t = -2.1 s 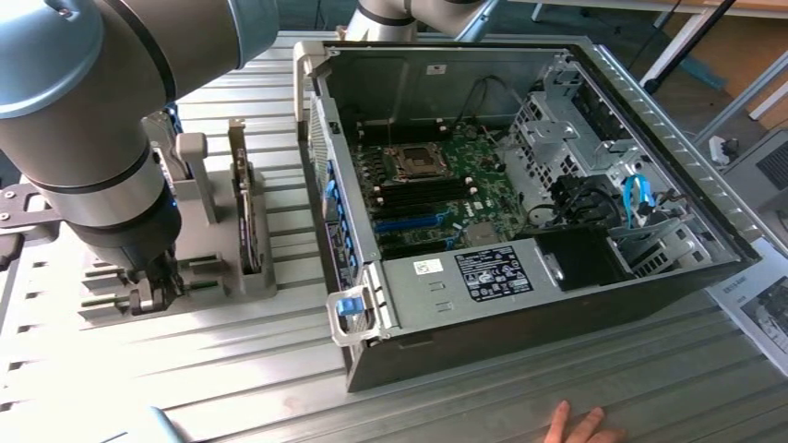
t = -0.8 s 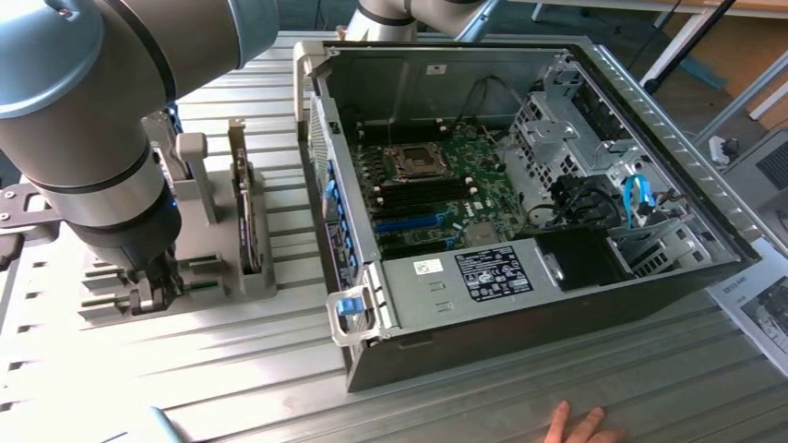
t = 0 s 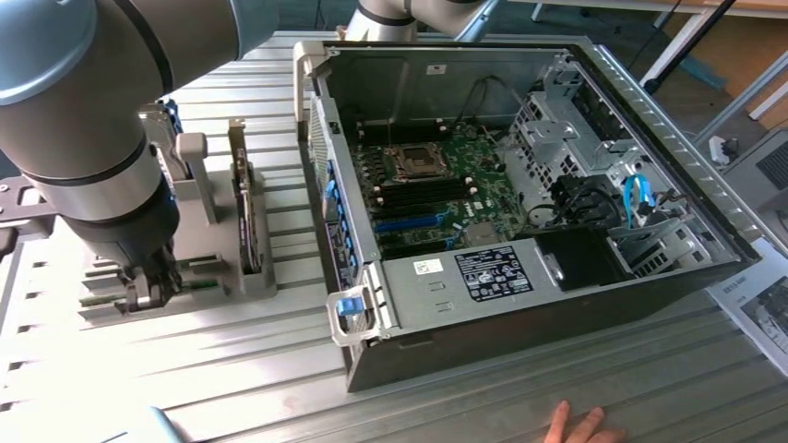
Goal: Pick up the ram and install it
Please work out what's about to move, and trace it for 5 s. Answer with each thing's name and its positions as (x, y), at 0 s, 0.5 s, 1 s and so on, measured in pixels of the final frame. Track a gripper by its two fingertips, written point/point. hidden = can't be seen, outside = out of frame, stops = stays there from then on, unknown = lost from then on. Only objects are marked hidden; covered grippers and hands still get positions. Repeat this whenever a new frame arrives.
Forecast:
green RAM stick: (149, 293) (147, 291) (146, 290) (144, 288) (141, 284) (139, 280) (135, 276) (132, 270) (128, 266) (123, 261) (118, 255)
black robot gripper: (151, 298)/(150, 288) (150, 295)/(148, 285) (148, 292)/(147, 282) (146, 289)/(145, 279) (144, 285)/(143, 275) (141, 281)/(140, 271) (138, 277)/(137, 267) (134, 272)/(133, 262) (131, 266)/(129, 256) (127, 261)/(126, 251) (123, 255)/(122, 245)

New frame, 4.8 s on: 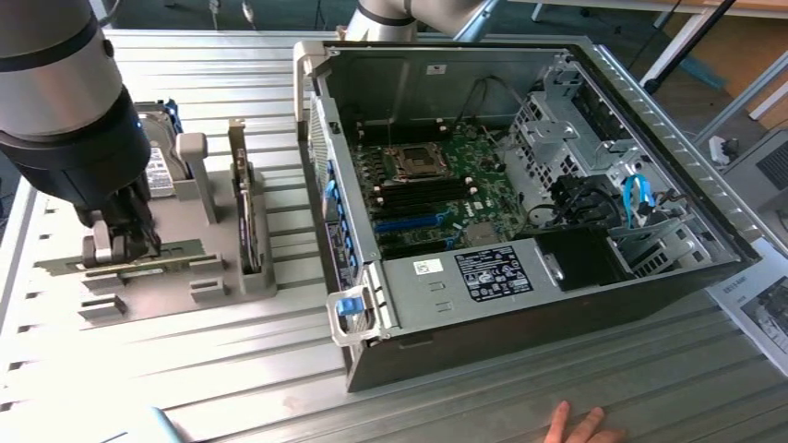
green RAM stick: (119, 257) (116, 253) (109, 244) (106, 239) (98, 229) (93, 221) (90, 217) (88, 212) (85, 208) (86, 206) (92, 206)
black robot gripper: (124, 257)/(123, 247) (121, 252)/(120, 242) (116, 243)/(115, 233) (113, 237)/(112, 228) (107, 227)/(106, 217) (103, 219)/(101, 209) (101, 214)/(100, 204) (99, 210)/(98, 200) (97, 206)/(96, 196) (99, 203)/(98, 193) (107, 203)/(106, 193)

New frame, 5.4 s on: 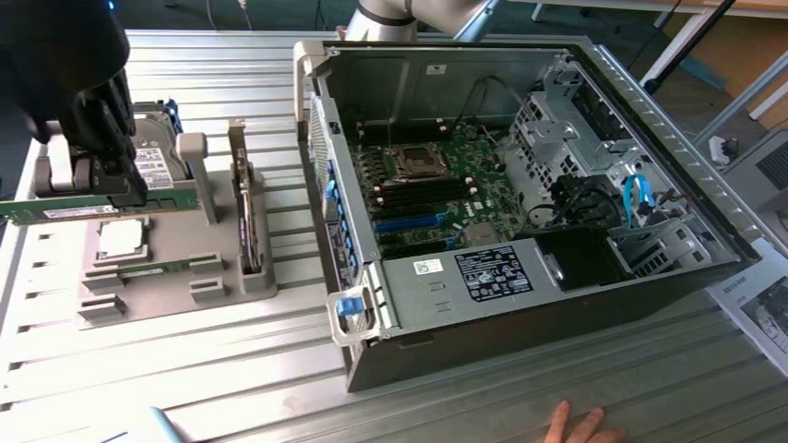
green RAM stick: (97, 206) (111, 206) (121, 206) (128, 206) (127, 204) (126, 203) (126, 202) (137, 202) (148, 202) (159, 202) (169, 203)
black robot gripper: (113, 203)/(112, 193) (128, 203)/(127, 193) (138, 203)/(137, 193) (145, 203)/(144, 193) (145, 202)/(144, 192) (144, 200)/(143, 190) (145, 199)/(144, 190) (157, 199)/(155, 190) (170, 200)/(168, 190) (181, 201)/(180, 191) (192, 201)/(190, 191)

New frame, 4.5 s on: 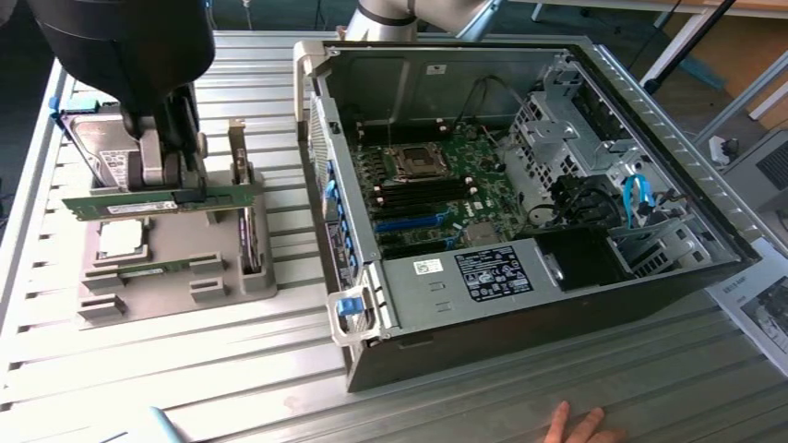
green RAM stick: (159, 202) (169, 203) (178, 203) (188, 203) (204, 204) (220, 206) (236, 207) (250, 209) (262, 210) (275, 210) (298, 210)
black robot gripper: (181, 201)/(180, 191) (192, 201)/(190, 191) (202, 201)/(201, 191) (213, 202)/(212, 192) (230, 203)/(229, 193) (247, 205)/(245, 195) (263, 206)/(262, 196) (279, 207)/(278, 197) (292, 208)/(291, 199) (306, 209)/(305, 199) (330, 209)/(329, 199)

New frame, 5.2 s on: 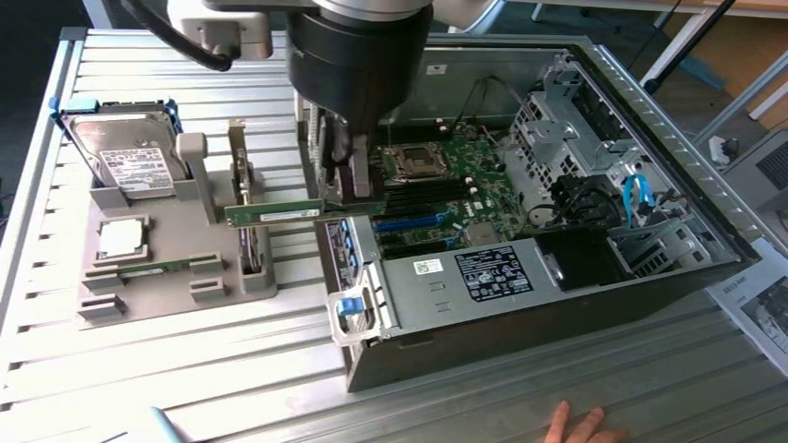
green RAM stick: (307, 210) (320, 210) (332, 210) (349, 210) (365, 209) (381, 208) (398, 207) (414, 205) (428, 204) (445, 204) (453, 204)
black robot gripper: (340, 209)/(339, 199) (352, 209)/(351, 199) (364, 208)/(363, 199) (379, 208)/(377, 199) (393, 208)/(392, 199) (407, 208)/(406, 199) (423, 207)/(421, 198) (436, 205)/(434, 196) (447, 204)/(446, 196) (463, 204)/(462, 196) (471, 204)/(469, 196)

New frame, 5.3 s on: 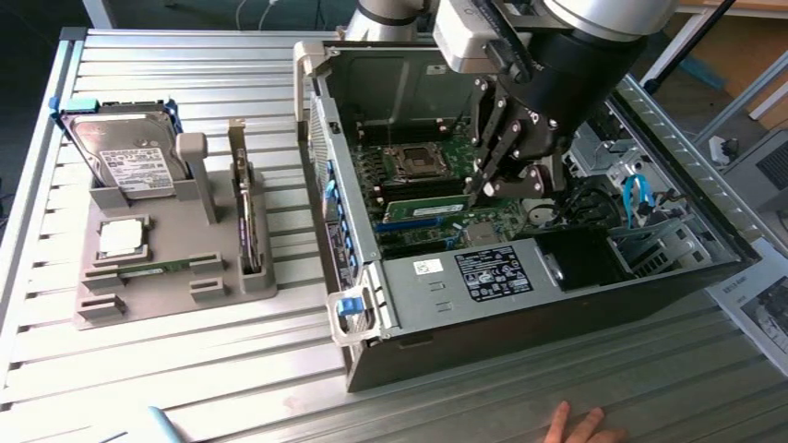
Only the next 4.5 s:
green RAM stick: (458, 204) (463, 204) (469, 204) (474, 204) (474, 201) (472, 197) (471, 193) (469, 189) (466, 185) (461, 178)
black robot gripper: (475, 204)/(474, 196) (480, 204)/(479, 196) (485, 204)/(484, 196) (490, 204)/(489, 196) (490, 201)/(489, 193) (488, 198)/(487, 189) (487, 194)/(485, 185) (485, 190)/(484, 182) (482, 186)/(481, 177) (478, 180)/(477, 171)

